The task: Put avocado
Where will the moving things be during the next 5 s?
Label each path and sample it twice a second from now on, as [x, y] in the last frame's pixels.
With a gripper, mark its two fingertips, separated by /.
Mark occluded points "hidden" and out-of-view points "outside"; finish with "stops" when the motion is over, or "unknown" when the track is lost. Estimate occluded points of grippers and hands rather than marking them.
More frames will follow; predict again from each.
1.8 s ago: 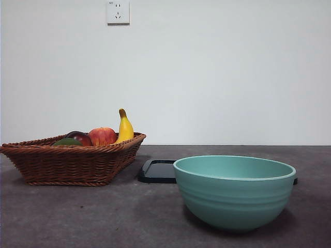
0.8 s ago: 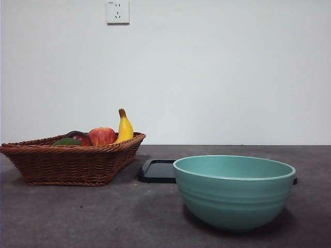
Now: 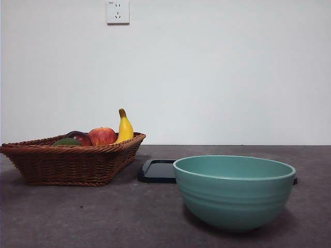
green avocado: [67, 152] [67, 152] [67, 152] [67, 152] [67, 152] [67, 152] [67, 152] [66, 152] [71, 130] [129, 88] [193, 121]
left gripper: outside outside outside [0, 31]/[8, 2] [15, 61]/[55, 34] [36, 106]/[76, 91] [48, 141]/[88, 137] [51, 153]/[82, 152] [60, 126]/[87, 129] [118, 87]/[151, 83] [183, 121]/[220, 118]

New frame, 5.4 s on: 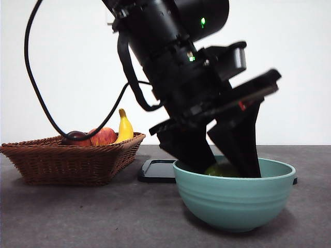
green avocado: [228, 185] [242, 186] [243, 187] [243, 187] [243, 187] [243, 187] [237, 183] [214, 155] [209, 127] [208, 153] [208, 153]
teal bowl: [234, 192] [235, 193] [235, 193] [235, 193] [235, 193] [235, 193] [232, 189] [216, 161] [208, 129] [208, 155] [208, 155]
left gripper: [221, 181]/[260, 186] [225, 172]/[266, 172] [189, 83]/[229, 65] [86, 34]/[117, 3] [53, 40]/[81, 0] [55, 45]/[83, 0] stops
right gripper: outside outside outside outside outside [263, 119]/[290, 134] [242, 171]/[253, 172] [238, 146]/[244, 147] [228, 120]/[233, 121] [227, 138]/[235, 139] [244, 90]/[255, 94]

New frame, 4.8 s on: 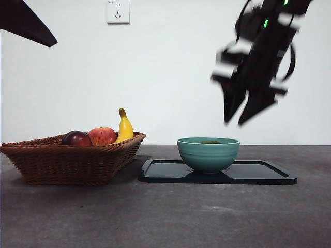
left gripper: [55, 45]/[83, 0] [55, 45]/[83, 0] [55, 45]/[83, 0] [62, 28]/[71, 13] [63, 23]/[68, 16] outside outside outside outside outside outside
right gripper: [226, 123]/[240, 125] [274, 34]/[282, 42] [306, 3]/[316, 20] [313, 10]/[318, 18] [309, 8]/[313, 14] [308, 7]/[312, 13] [308, 7]/[312, 13] [308, 7]/[312, 13] [307, 7]/[311, 13] [308, 0]/[313, 0] outside

